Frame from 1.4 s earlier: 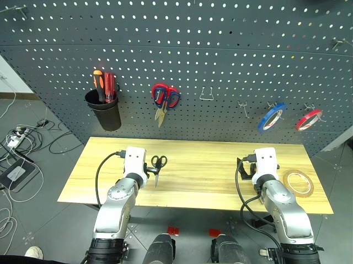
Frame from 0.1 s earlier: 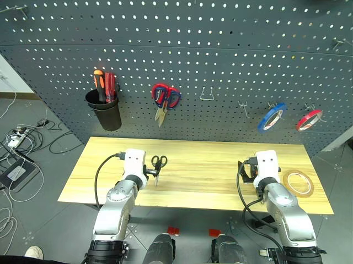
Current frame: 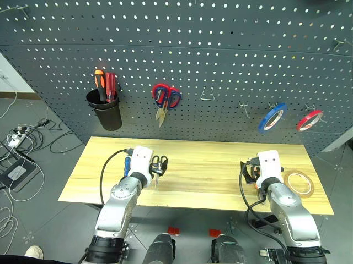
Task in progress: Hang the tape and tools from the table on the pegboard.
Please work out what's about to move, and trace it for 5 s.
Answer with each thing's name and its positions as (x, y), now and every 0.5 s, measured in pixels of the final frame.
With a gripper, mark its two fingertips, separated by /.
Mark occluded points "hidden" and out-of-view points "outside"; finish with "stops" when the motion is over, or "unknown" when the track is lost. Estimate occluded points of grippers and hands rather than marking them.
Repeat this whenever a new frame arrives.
yellow tape roll: (298, 183) (297, 173) (297, 163) (298, 158) (301, 159) (291, 149) (275, 132) (264, 114) (252, 110) (245, 111) (243, 107)
orange-handled pliers: (258, 184) (258, 174) (257, 165) (258, 160) (259, 161) (259, 164) (258, 170) (259, 177) (260, 180) (260, 181) (259, 177)
small black-handled scissors: (158, 168) (153, 161) (147, 154) (146, 151) (147, 150) (149, 153) (152, 160) hidden hidden (157, 163) (155, 161)
blue-handled screwdriver: (126, 172) (119, 167) (112, 162) (109, 159) (111, 158) (113, 159) (117, 163) (122, 165) stops
left gripper: (136, 161)/(167, 160) (181, 156)/(201, 166) (226, 151)/(235, 171) (246, 147)/(250, 171) (247, 146)/(250, 170) (232, 137)/(240, 160) (206, 123)/(222, 144) (199, 111)/(219, 130) (202, 108)/(225, 127) (203, 124)/(222, 144) (204, 139)/(217, 161)
right gripper: (241, 162)/(271, 161) (254, 159)/(284, 159) (267, 156)/(297, 156) (277, 154)/(300, 154) (284, 155)/(293, 155) (274, 149)/(280, 148) (255, 138)/(261, 135) (242, 123)/(249, 120) (232, 125)/(243, 119) (233, 141)/(252, 135) (243, 152)/(268, 150)

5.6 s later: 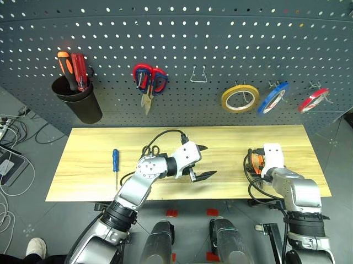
yellow tape roll: (240, 98) (242, 93) (242, 92) (242, 97) (242, 102) (252, 112) (248, 112) stops
orange-handled pliers: (258, 168) (259, 165) (261, 163) (240, 145) (218, 127) (217, 80) (216, 61) (211, 60) (210, 66) (212, 79) (211, 81)
small black-handled scissors: (151, 158) (149, 155) (149, 154) hidden hidden (160, 166) stops
blue-handled screwdriver: (116, 166) (114, 163) (114, 162) (116, 164) (117, 167) (127, 167) stops
left gripper: (208, 148)/(217, 172) (211, 152)/(220, 175) (214, 149)/(223, 173) (196, 142)/(210, 161) (177, 136)/(198, 149) (170, 117)/(194, 128) (169, 98)/(196, 106) (170, 98)/(197, 106) (170, 98)/(197, 106) (171, 98)/(197, 107) (170, 102)/(196, 111)
right gripper: (249, 150)/(274, 150) (250, 150)/(272, 150) (254, 156)/(268, 155) (231, 140)/(246, 137) (207, 125)/(225, 119) (202, 77)/(228, 68) (201, 56)/(227, 49) (198, 53)/(223, 48) (197, 59)/(222, 54) (197, 62)/(224, 57) (199, 73)/(226, 65)

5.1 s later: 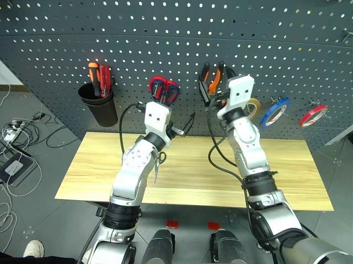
yellow tape roll: (246, 111) (247, 107) (248, 96) (255, 87) (259, 81) (260, 79) (260, 82) (255, 95) (248, 108) (244, 113) (242, 114)
orange-handled pliers: (211, 81) (206, 79) (207, 63) (211, 49) (213, 41) (212, 38) (212, 41) (211, 61) (208, 79) (206, 85) (206, 87)
small black-handled scissors: (158, 164) (157, 162) (154, 154) (152, 147) (151, 144) (151, 144) (156, 142) (162, 136) (161, 109) (160, 105) (159, 106)
blue-handled screwdriver: (125, 167) (124, 165) (119, 159) (116, 153) (114, 150) (113, 150) (114, 151) (118, 157) hidden hidden hidden
left gripper: (169, 103)/(195, 112) (162, 126)/(189, 131) (138, 149)/(167, 153) (130, 158)/(160, 160) (134, 154)/(157, 156) (145, 151)/(153, 153) (149, 150)/(152, 151) (153, 143)/(157, 145) (151, 119)/(156, 120) (150, 114)/(155, 115) (150, 115)/(154, 117)
right gripper: (199, 75)/(226, 67) (189, 124)/(207, 108) (185, 151)/(197, 129) (181, 162)/(191, 137) (181, 162)/(191, 138) (180, 159)/(192, 136) (184, 154)/(196, 131) (196, 139)/(212, 118) (200, 128)/(217, 107) (201, 124)/(220, 103) (203, 123)/(221, 102)

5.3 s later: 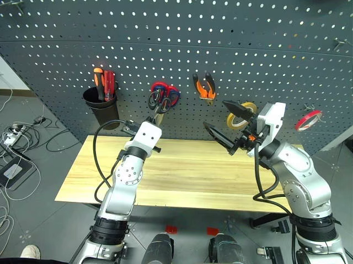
yellow tape roll: (242, 116) (241, 116) (245, 110) (253, 95) (257, 83) (259, 80) (260, 81) (256, 93) (255, 106) hidden hidden
orange-handled pliers: (205, 89) (205, 89) (207, 82) (211, 60) (212, 43) (213, 38) (213, 39) (214, 57) (216, 75) (214, 77) (213, 80)
small black-handled scissors: (158, 107) (161, 106) (161, 99) (156, 79) (150, 65) (145, 61) (146, 63) (155, 76) (165, 90) stops
blue-handled screwdriver: hidden hidden (124, 168) (119, 158) (114, 151) (113, 149) (117, 147) (124, 128) (109, 82) (105, 78) (101, 73)
left gripper: (149, 116)/(154, 118) (140, 117)/(161, 128) (108, 148)/(140, 150) (89, 144)/(123, 144) (96, 141)/(123, 142) (110, 143)/(116, 143) (114, 141)/(120, 141) (121, 125)/(128, 126) (106, 80)/(113, 81) (101, 76)/(109, 77) (97, 72)/(105, 72)
right gripper: (204, 122)/(222, 101) (204, 125)/(222, 104) (187, 145)/(202, 122) (174, 147)/(188, 122) (177, 143)/(191, 121) (180, 138)/(195, 119) (182, 137)/(198, 117) (190, 130)/(207, 109) (189, 113)/(206, 90) (188, 107)/(207, 85) (188, 101)/(208, 80)

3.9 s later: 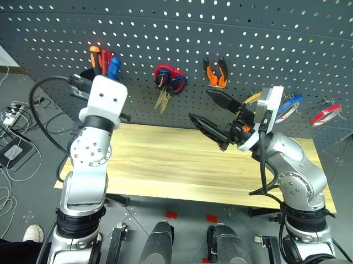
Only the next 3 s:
yellow tape roll: (255, 106) hidden hidden hidden hidden (247, 112) (247, 112)
orange-handled pliers: (216, 74) (215, 77) (213, 79) (212, 81) (212, 81) (212, 82) (211, 84)
blue-handled screwdriver: (110, 83) (106, 79) (101, 74) (98, 70) hidden (104, 88) (105, 91)
left gripper: (106, 80)/(114, 82) (102, 76)/(110, 78) (98, 72)/(106, 73) (89, 69)/(107, 70) (91, 72)/(134, 77) (122, 105)/(160, 110) (132, 144)/(164, 145)
right gripper: (189, 114)/(206, 91) (188, 108)/(207, 86) (188, 102)/(207, 81) (188, 99)/(208, 79) (195, 105)/(216, 87) (215, 126)/(238, 116) (229, 148)/(256, 146)

